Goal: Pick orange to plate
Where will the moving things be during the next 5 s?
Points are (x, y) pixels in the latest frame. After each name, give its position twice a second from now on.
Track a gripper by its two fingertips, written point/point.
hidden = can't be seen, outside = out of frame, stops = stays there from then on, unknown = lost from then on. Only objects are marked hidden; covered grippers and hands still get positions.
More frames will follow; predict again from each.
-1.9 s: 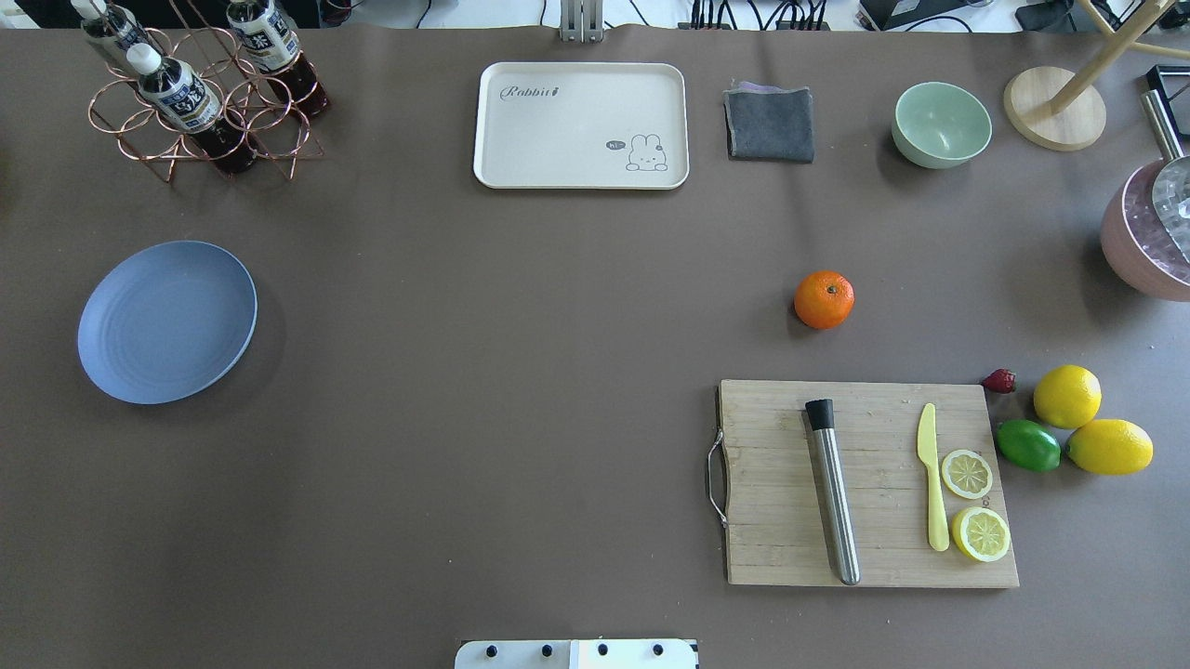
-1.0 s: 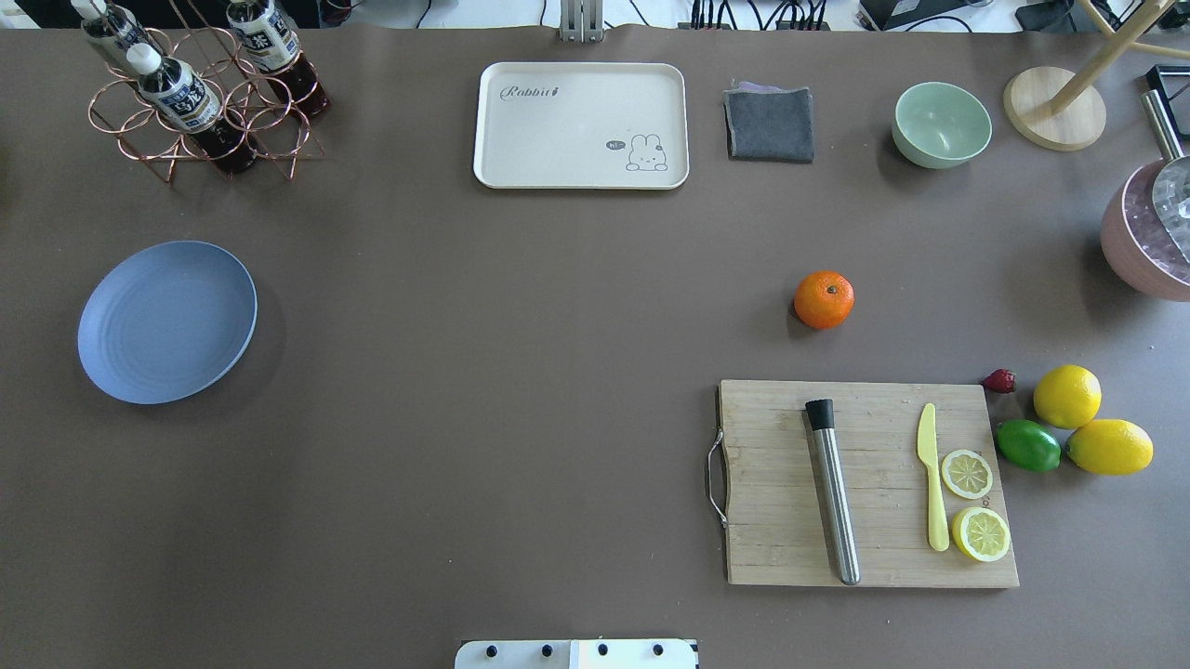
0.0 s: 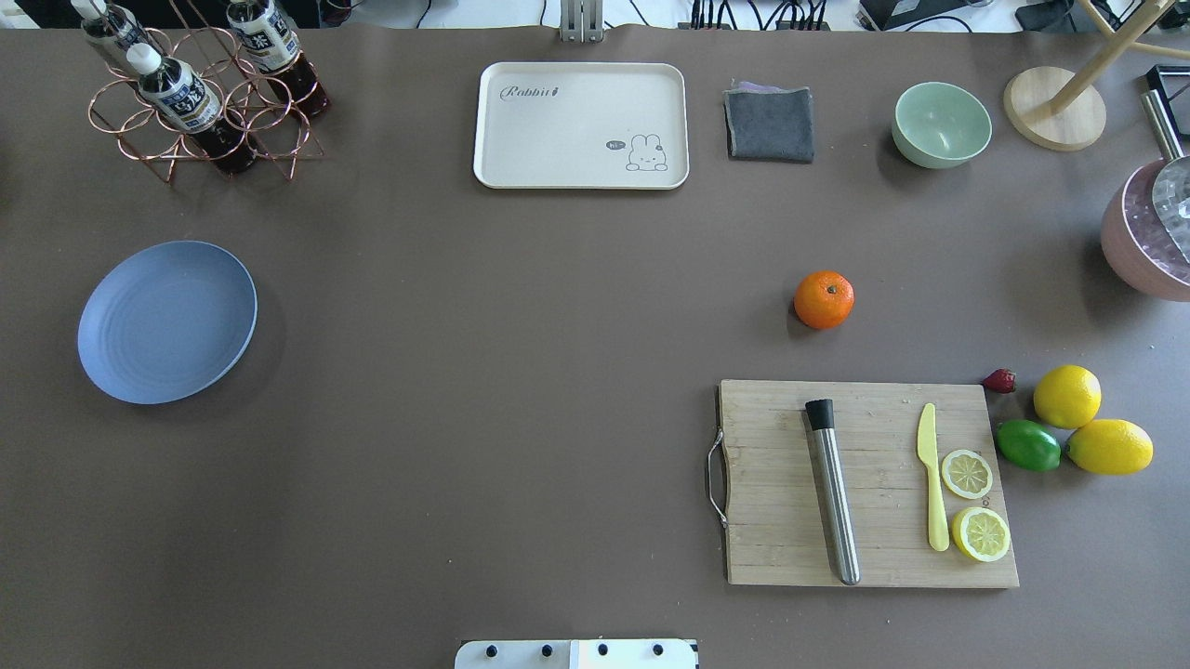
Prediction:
blue plate: (167, 322) (167, 322) (167, 322) (167, 322) (167, 322) (167, 322) (167, 322) (167, 322) (168, 323) (178, 335) (213, 305)
robot's left gripper: outside outside outside outside outside outside (3, 278)/(51, 296) (62, 302)/(108, 319) (96, 316)/(125, 327) (114, 319)/(120, 321) (140, 288)/(142, 288)
robot's right gripper: outside outside outside outside outside outside (1123, 206)/outside (1045, 214)/(1111, 232) (1013, 215)/(1078, 233) (1006, 215)/(1072, 234) (989, 220)/(1055, 237)

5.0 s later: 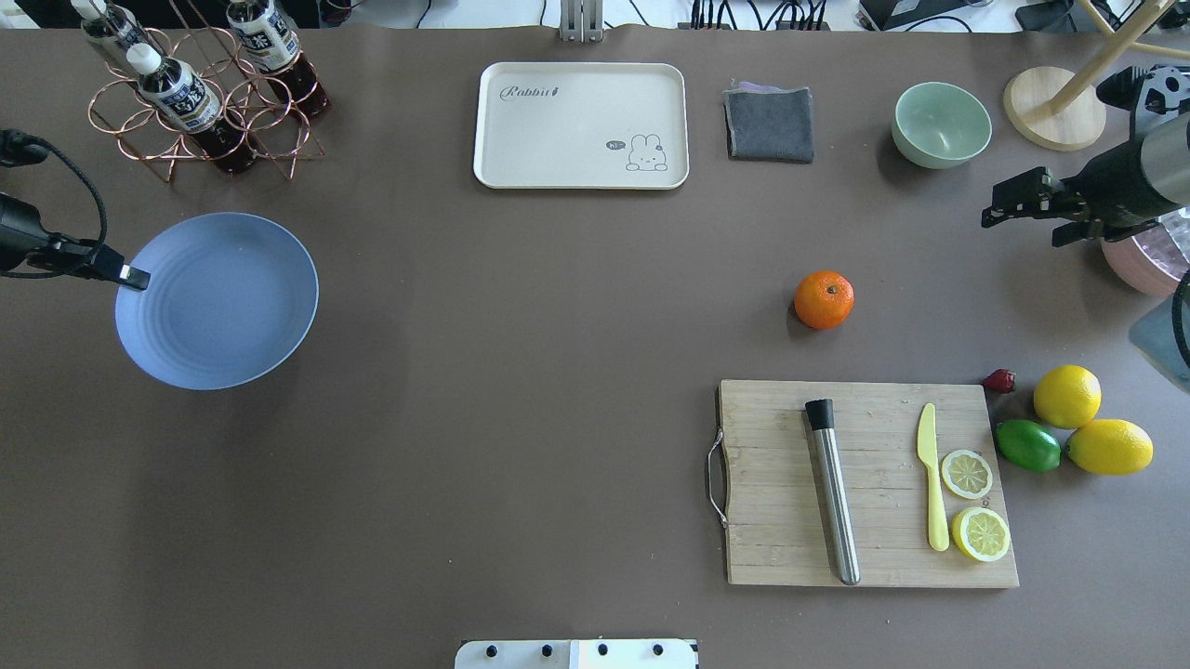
blue plate: (218, 301) (334, 284) (481, 308) (588, 371) (600, 387) stops
orange: (824, 299) (824, 299) (824, 299) (824, 299) (824, 299) (824, 299) (824, 299) (819, 299) (805, 291) (786, 282) (724, 321)
robot's left gripper: (145, 285)/(147, 285) (256, 278)/(259, 278) (399, 312)/(402, 311) (507, 382)/(510, 381) (512, 393)/(515, 392) (485, 392)/(531, 383) (475, 389)/(535, 376) (473, 383)/(533, 369) (470, 375)/(530, 361) (403, 311)/(463, 311) (273, 246)/(334, 257)
robot's right gripper: (985, 220)/(1051, 238) (909, 222)/(973, 242) (833, 241)/(898, 262) (800, 265)/(865, 284) (782, 288)/(847, 307) (789, 289)/(854, 306) (792, 284)/(857, 295) (781, 288)/(844, 297) (779, 281)/(830, 288) (755, 270)/(810, 280) (685, 307)/(740, 319)

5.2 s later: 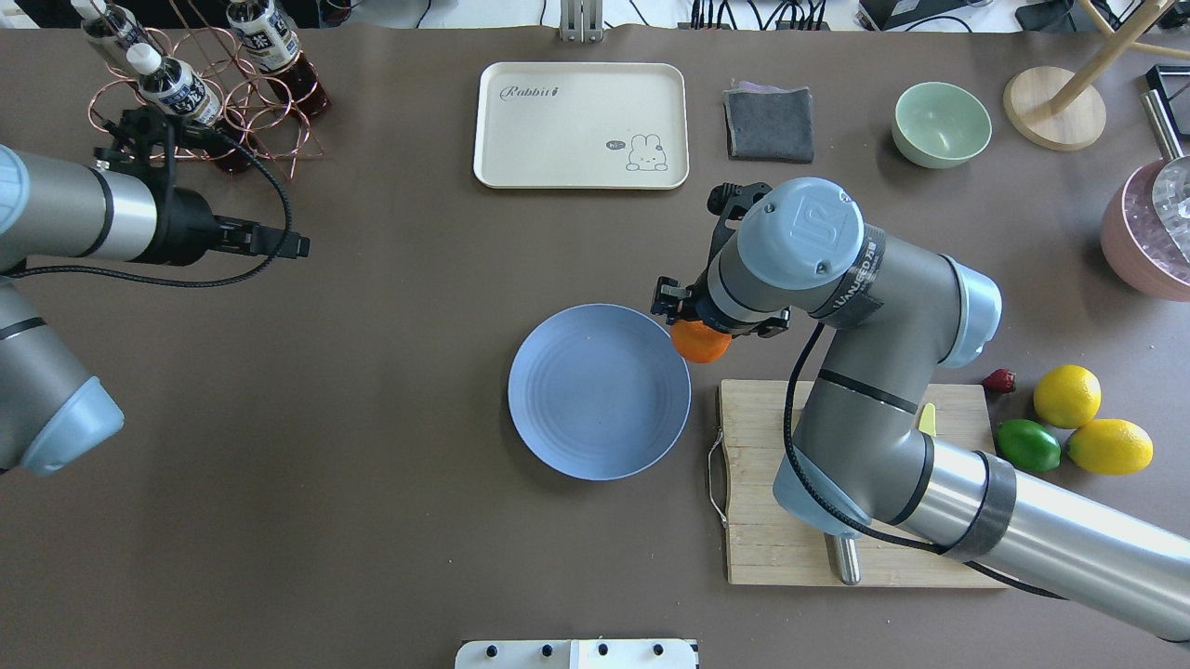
orange: (701, 334) (675, 362) (648, 376) (621, 389) (599, 400) stops
robot's left gripper: (225, 229)/(286, 241) (133, 218)/(191, 228) (85, 218)/(144, 231) (63, 218)/(122, 233) (55, 218)/(114, 234) (25, 225)/(84, 240) outside outside outside outside outside
robot's right gripper: (667, 323)/(722, 334) (631, 362)/(687, 371) (600, 377)/(656, 385) (583, 381)/(638, 388) (568, 384)/(632, 395) (605, 333)/(677, 351) (778, 277)/(854, 288) (981, 248)/(1057, 247) outside outside outside

